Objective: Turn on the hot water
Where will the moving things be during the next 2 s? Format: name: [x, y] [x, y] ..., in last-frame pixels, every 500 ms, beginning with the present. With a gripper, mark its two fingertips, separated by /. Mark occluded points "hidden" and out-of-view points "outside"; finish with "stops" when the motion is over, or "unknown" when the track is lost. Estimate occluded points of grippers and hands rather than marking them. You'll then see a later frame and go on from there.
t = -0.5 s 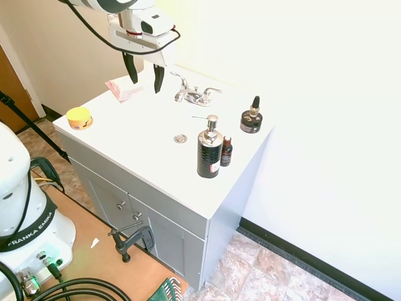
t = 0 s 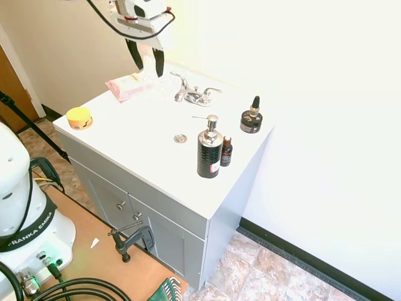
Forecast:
robot gripper: [141, 69]/[160, 77] [165, 61]/[179, 67] [177, 70]/[190, 75] [174, 76]/[189, 80] [173, 80]/[188, 84]

